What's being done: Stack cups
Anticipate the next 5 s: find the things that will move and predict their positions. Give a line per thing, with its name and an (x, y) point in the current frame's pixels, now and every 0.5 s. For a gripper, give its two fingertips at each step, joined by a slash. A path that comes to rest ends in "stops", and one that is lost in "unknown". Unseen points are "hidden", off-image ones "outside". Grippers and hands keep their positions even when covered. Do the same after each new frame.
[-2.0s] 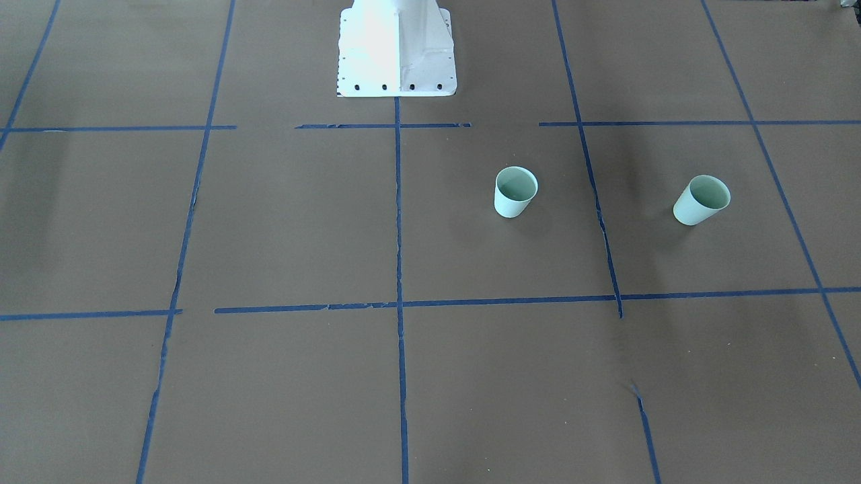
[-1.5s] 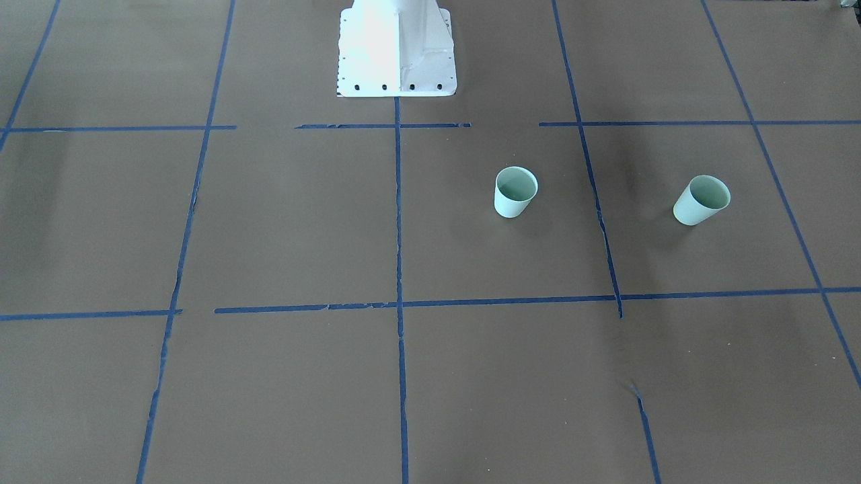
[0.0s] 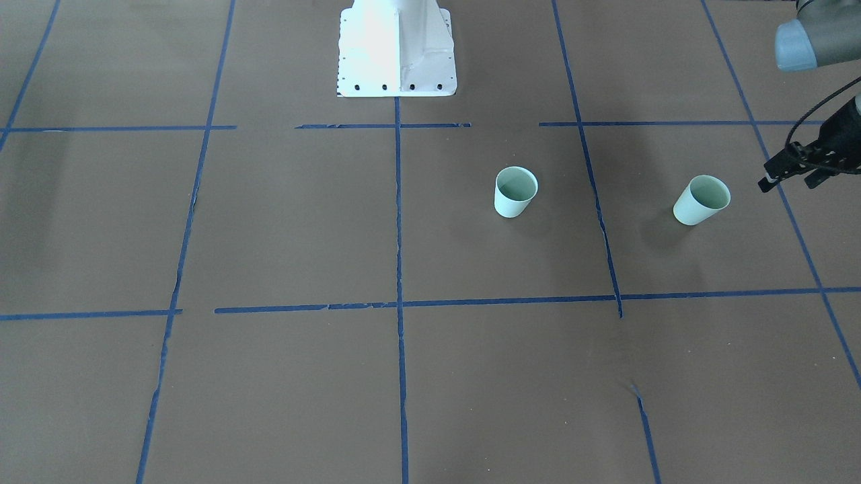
mint green cup: (701, 200) (701, 200) (701, 200) (701, 200) (702, 195) (705, 176) (708, 157) (658, 150) (573, 151) (528, 157) (528, 169)
robot's left gripper: (809, 185)/(765, 188) (767, 190)/(728, 193) (749, 191)/(710, 192) (735, 194)/(701, 195) (719, 199)/(703, 199) (712, 190)/(710, 190) (732, 156)/(731, 156) (670, 144)/(668, 144) (560, 141)/(559, 141) (542, 159)/(541, 159) (544, 168)/(543, 169)

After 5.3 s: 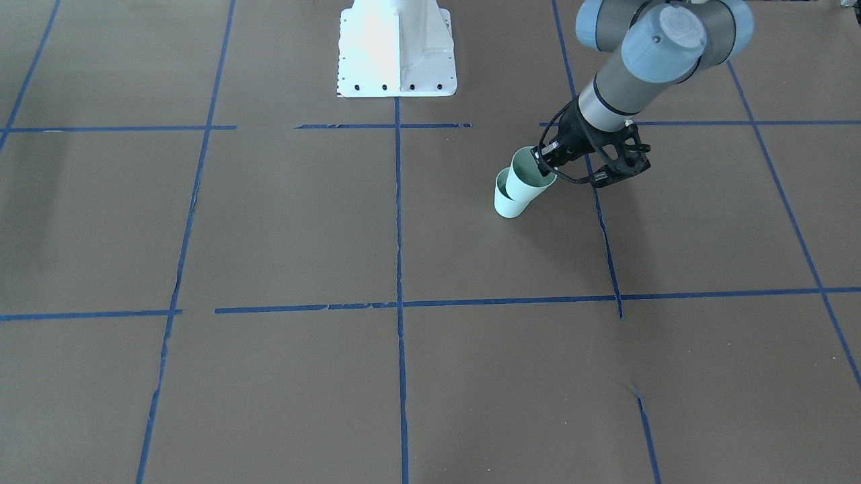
robot's left gripper: (544, 170)/(543, 171) (542, 170)/(541, 170) (550, 165)/(531, 171) (578, 153)/(536, 162) (667, 177)/(619, 177) (834, 197)/(778, 190) outside outside stops

